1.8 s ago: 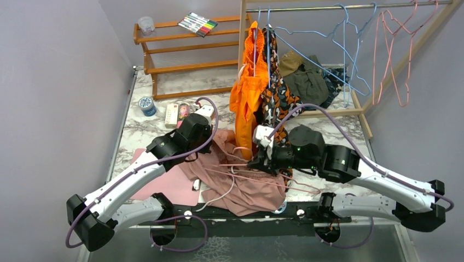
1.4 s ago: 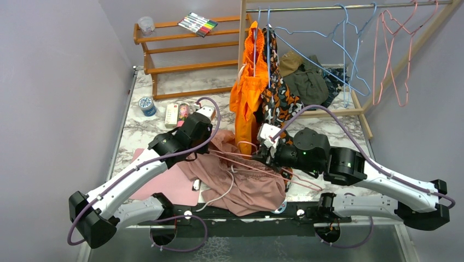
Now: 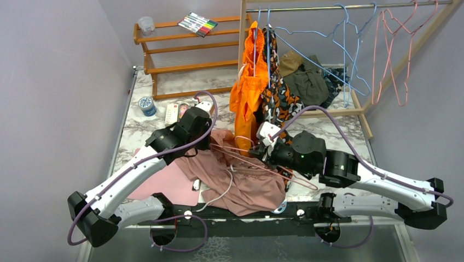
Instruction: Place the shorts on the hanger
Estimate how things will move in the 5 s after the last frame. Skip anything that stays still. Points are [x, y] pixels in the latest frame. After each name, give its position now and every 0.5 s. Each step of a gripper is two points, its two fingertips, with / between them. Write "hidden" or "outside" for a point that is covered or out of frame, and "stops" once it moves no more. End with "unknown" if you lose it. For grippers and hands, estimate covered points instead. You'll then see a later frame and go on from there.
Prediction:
pink shorts: [233, 177] [232, 175] [231, 174] [229, 172] [227, 171] [225, 169] [224, 168] [221, 165] [217, 156] [209, 143] [232, 146]
pink wire hanger: [260, 162] [253, 159] [248, 157] [238, 158] [231, 156] [226, 154] [225, 152] [225, 150] [227, 144] [233, 139] [263, 139]
robot's left gripper: [210, 140]/[210, 140] [208, 141]/[208, 141] [213, 135]/[213, 135] [214, 139]/[214, 139] [216, 138]/[216, 138] [217, 139]/[217, 139] [218, 137]/[224, 140] [207, 132]/[223, 143] [177, 117]/[194, 140] [146, 99]/[168, 133] [171, 82]/[191, 123]
robot's right gripper: [249, 150]/[249, 150] [242, 145]/[242, 145] [239, 145]/[239, 145] [221, 144]/[221, 144] [217, 143]/[217, 143] [217, 141]/[217, 141] [216, 139]/[216, 139] [219, 134]/[219, 134] [225, 128]/[225, 128] [255, 121]/[255, 121] [302, 132]/[302, 132]

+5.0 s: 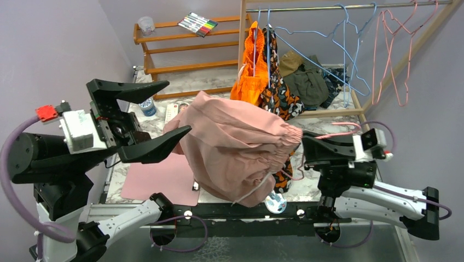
pink shorts: [232, 146] [236, 163] [236, 170] [236, 177] [235, 183] [233, 187] [230, 189] [229, 190] [228, 193] stops
pink wire hanger: [263, 139] [265, 149] [264, 154] [263, 159] [261, 164] [256, 167] [252, 168] [250, 170] [249, 172] stops
robot's left gripper: [170, 81]/[190, 123] [179, 85]/[198, 126] [226, 102]/[231, 136] [236, 118]/[236, 148] [252, 136]/[253, 161] [253, 149]/[254, 160] [252, 155]/[252, 158] [254, 156]/[255, 162] [254, 164]/[254, 164] stops
robot's right gripper: [303, 132]/[303, 132] [297, 139]/[297, 139] [288, 145]/[288, 144] [279, 146]/[279, 145] [271, 146]/[271, 146] [265, 149]/[265, 149] [261, 151]/[261, 151] [258, 153]/[258, 153] [258, 155]/[258, 151] [264, 147]/[265, 146] [264, 144]/[264, 144]

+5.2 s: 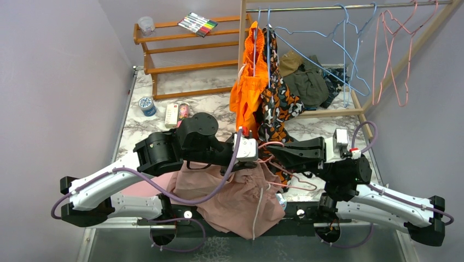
pink shorts: [229, 195] [231, 195] [231, 195] [230, 195] [226, 188] [217, 183] [214, 182] [217, 185] [221, 180] [223, 194] [223, 195]
pink wire hanger: [255, 172] [258, 172] [259, 173] [247, 169] [230, 157] [221, 152] [220, 153] [230, 163] [243, 159] [243, 171] [242, 171]
robot's left gripper: [257, 163]/[257, 166] [265, 163]/[265, 168] [266, 167]/[266, 167] [255, 163]/[255, 164] [230, 151]/[230, 151] [207, 146]/[207, 146] [200, 146]/[200, 146] [210, 160]/[210, 160] [212, 149]/[212, 150] [225, 163]/[225, 163] [227, 163]/[227, 163]
robot's right gripper: [266, 144]/[266, 144] [265, 144]/[265, 144] [263, 146]/[263, 146] [258, 151]/[258, 145] [263, 147]/[266, 130] [264, 147]/[272, 132] [264, 150]/[273, 143] [262, 155]/[271, 149] [271, 150]/[281, 142] [274, 158]/[283, 150] [266, 172]/[273, 162]

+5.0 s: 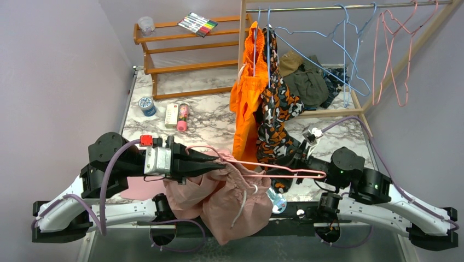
pink shorts: [223, 195] [222, 195] [221, 195] [221, 194] [222, 193] [223, 193] [226, 192] [229, 188] [234, 170] [236, 161] [237, 171]
pink wire hanger: [242, 171] [241, 171] [242, 171] [238, 168] [229, 164] [228, 166] [232, 168] [239, 167] [235, 157] [235, 150] [237, 157]
robot's left gripper: [227, 163]/[227, 163] [226, 163]/[226, 164] [227, 163]/[227, 163] [227, 163]/[227, 163] [218, 157]/[218, 158] [218, 161]/[219, 161] [222, 164]/[222, 164] [234, 167]/[234, 167] [234, 146]/[234, 147] [236, 148]/[236, 149] [238, 157]/[239, 157]
robot's right gripper: [266, 171]/[274, 161] [266, 182]/[272, 172] [261, 187]/[266, 178] [262, 184]/[262, 184] [281, 162]/[281, 162] [292, 162]/[292, 162] [294, 162]/[294, 162] [278, 158]/[278, 158] [260, 120]/[260, 120] [240, 127]/[240, 127] [238, 142]/[238, 142]

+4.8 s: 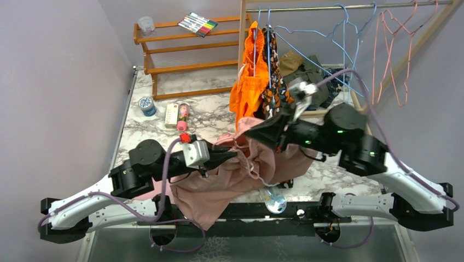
pink shorts: [236, 169] [238, 175] [239, 178] [241, 176] [242, 176] [242, 176] [241, 177] [240, 178] [239, 180] stops
pink wire hanger: [237, 156] [238, 160] [239, 162] [239, 158] [240, 156] [240, 157] [239, 157] [239, 158] [239, 161] stops
robot's left gripper: [238, 151]/[238, 152] [238, 158]/[238, 158] [236, 157]/[236, 158] [234, 157]/[234, 158] [232, 156]/[232, 156] [232, 157]/[232, 157] [232, 157]/[232, 157] [232, 157]/[233, 157] [237, 158]/[237, 159] stops
robot's right gripper: [244, 132]/[244, 132] [239, 143]/[239, 143] [241, 154]/[245, 147] [257, 150]/[262, 139] [265, 152]/[270, 143] [273, 144]/[281, 135] [268, 145]/[275, 138] [267, 144]/[267, 144] [248, 152]/[248, 152] [242, 160]/[242, 160] [246, 166]/[247, 161]

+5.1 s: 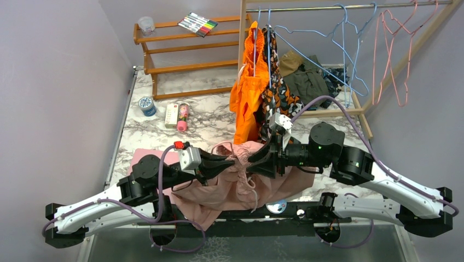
pink wire hanger: [236, 163] [237, 161] [239, 163] [240, 165] [242, 166] [242, 168] [246, 165] [255, 161] stops
robot's left gripper: [234, 160]/[234, 160] [234, 159]/[234, 159] [235, 162]/[235, 162] [236, 163]/[236, 164] [237, 165]/[237, 165] [235, 164]/[235, 166] [224, 161]/[226, 168] [213, 157]/[216, 165] [229, 148]/[233, 160] [229, 155]/[229, 157] [220, 145]/[226, 160]
robot's right gripper: [247, 168]/[248, 160] [254, 163]/[256, 152] [248, 157]/[250, 144] [244, 157]/[247, 143] [229, 160]/[229, 150] [228, 152]/[228, 152] [236, 147]/[236, 147] [249, 141]/[249, 141] [252, 142]/[252, 142] stops

